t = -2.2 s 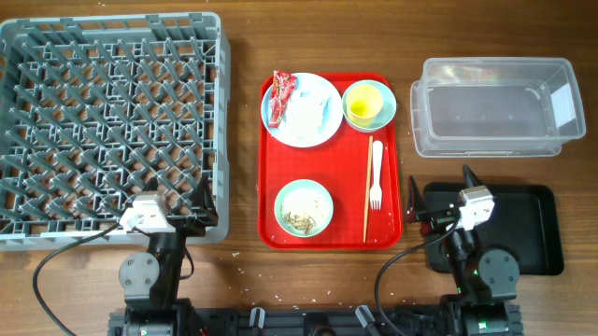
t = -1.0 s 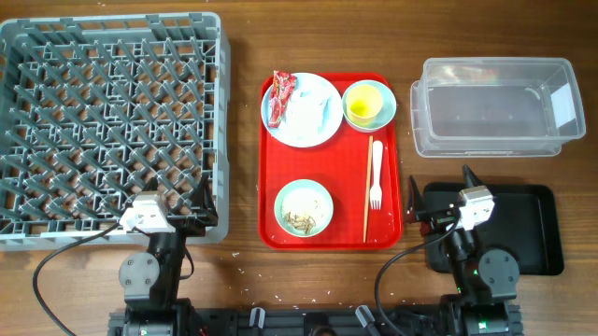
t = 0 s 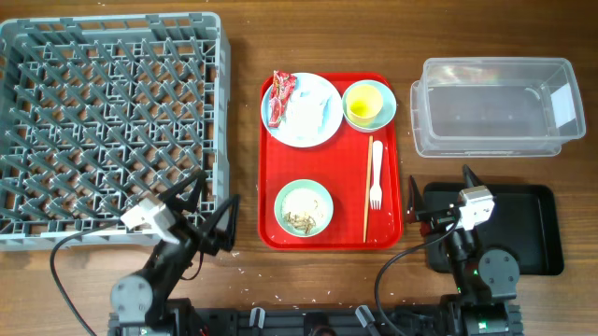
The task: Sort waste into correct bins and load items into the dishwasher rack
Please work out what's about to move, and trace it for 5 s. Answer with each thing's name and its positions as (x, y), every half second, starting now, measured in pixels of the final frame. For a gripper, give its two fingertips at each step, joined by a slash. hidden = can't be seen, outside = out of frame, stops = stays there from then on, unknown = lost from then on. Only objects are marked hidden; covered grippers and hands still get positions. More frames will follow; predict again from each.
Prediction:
robot's left gripper: (202, 172)/(235, 192) (208, 175)/(244, 186) (297, 183)/(342, 191) (294, 143)/(334, 138) (289, 117)/(336, 118) (307, 173)/(347, 180) (339, 114)/(377, 123) (365, 103)/(394, 120) (367, 116)/(381, 127) (364, 124)/(374, 133) (368, 120)/(378, 129)

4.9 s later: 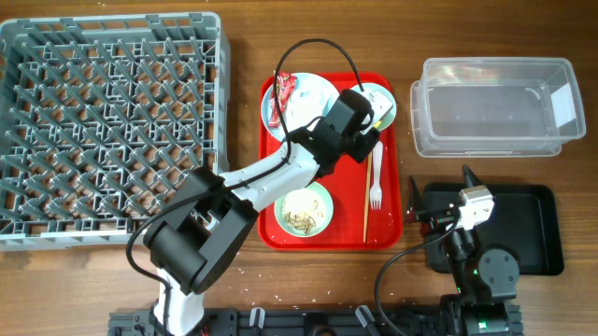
yellow cup: (365, 110) (367, 111) (359, 101) (352, 91) (254, 87) (178, 88) (152, 88) (132, 90) (123, 95) (117, 106) (119, 112)
robot's left gripper: (365, 121)/(377, 132) (371, 126)/(382, 136) (380, 127)/(380, 127) (383, 110)/(383, 110) (227, 87)/(227, 87) (157, 77)/(157, 77) (131, 88)/(131, 88) (118, 96)/(118, 96) (116, 102)/(116, 102) (100, 132)/(100, 132) (100, 105)/(100, 105)

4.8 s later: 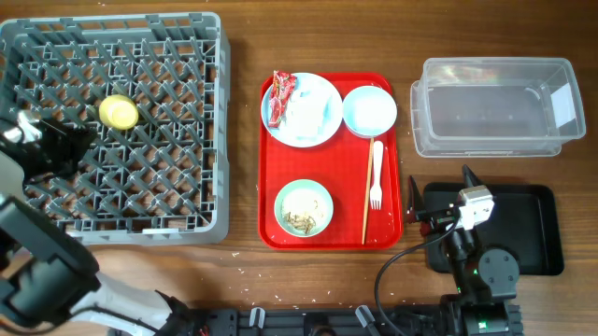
light blue bowl: (369, 111) (369, 111) (369, 111) (369, 111) (369, 111) (369, 111) (369, 111) (369, 113) (367, 125) stops
robot's left gripper: (97, 132)/(97, 132) (136, 103)/(136, 103) (120, 113)/(120, 113) (108, 99)/(108, 99) (101, 104)/(101, 104) (211, 64)/(240, 58) (341, 97)/(367, 115) (352, 114)/(373, 133) (359, 122)/(377, 141) (369, 129)/(388, 149) (367, 140)/(382, 159)

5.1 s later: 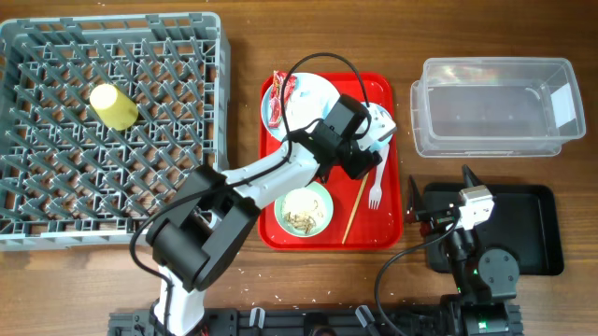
light blue bowl: (367, 128) (365, 129) (364, 128) (278, 58) (150, 109) (107, 136) (102, 155) (100, 174) stops
robot's left gripper: (366, 142)/(380, 161) (372, 151)/(375, 155) (384, 138)/(384, 138) (286, 54)/(286, 54) (118, 93)/(118, 93) (85, 120)/(85, 120) (59, 143)/(50, 130) (72, 134)/(72, 134) (110, 123)/(129, 102) (102, 133)/(138, 104) (101, 133)/(137, 105)
robot's right gripper: (411, 177)/(461, 166) (411, 177)/(461, 166) (411, 177)/(461, 166) (411, 177)/(461, 166) (411, 177)/(461, 166) (411, 177)/(461, 166) (411, 177)/(461, 166) (411, 177)/(461, 166) (411, 177)/(461, 166) (411, 177)/(461, 166) (394, 187)/(431, 168)

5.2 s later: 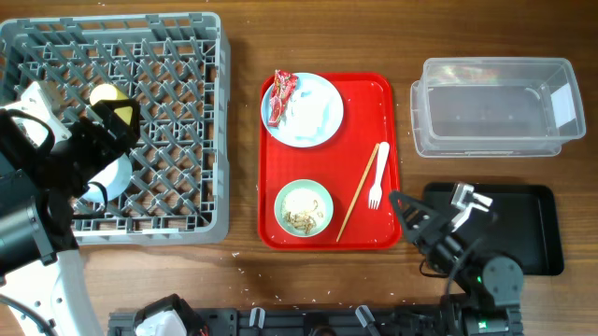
small white napkin: (306, 106) (306, 106) (306, 106) (306, 106) (306, 104) (305, 98) (304, 92) hidden hidden (491, 125) (491, 125)
robot's right gripper: (392, 194)/(392, 192) (415, 179)/(410, 169) (338, 110)/(373, 109) (293, 90)/(332, 93) (289, 113)/(314, 112) (304, 118)/(312, 118) (309, 105)/(310, 105) (370, 74)/(370, 74) (463, 65)/(500, 94) (334, 78)/(376, 83) (296, 114)/(323, 110)

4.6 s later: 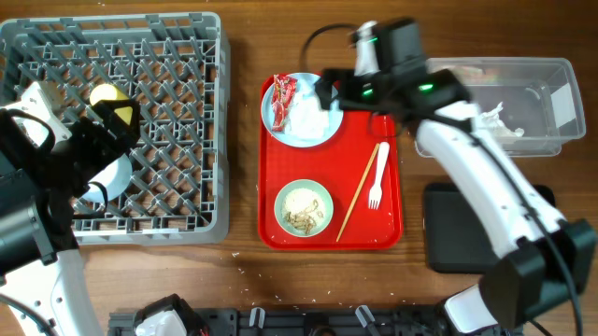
large white napkin: (306, 115) (306, 115) (320, 110) (375, 93) (452, 102) (483, 115) stops
red wrapper: (281, 102) (281, 102) (288, 108) (296, 113) (300, 115) (300, 115) (300, 115) (300, 115) (348, 109) (467, 93) (475, 108)
robot's right gripper: (309, 93)/(352, 91) (295, 116)/(323, 112) (315, 125)/(315, 125) (374, 72)/(375, 72) (493, 79)/(499, 83) (424, 58)/(467, 74) (290, 94)/(331, 76) (288, 124)/(316, 118) (322, 118)/(322, 118) (464, 76)/(477, 91) (408, 77)/(445, 95)

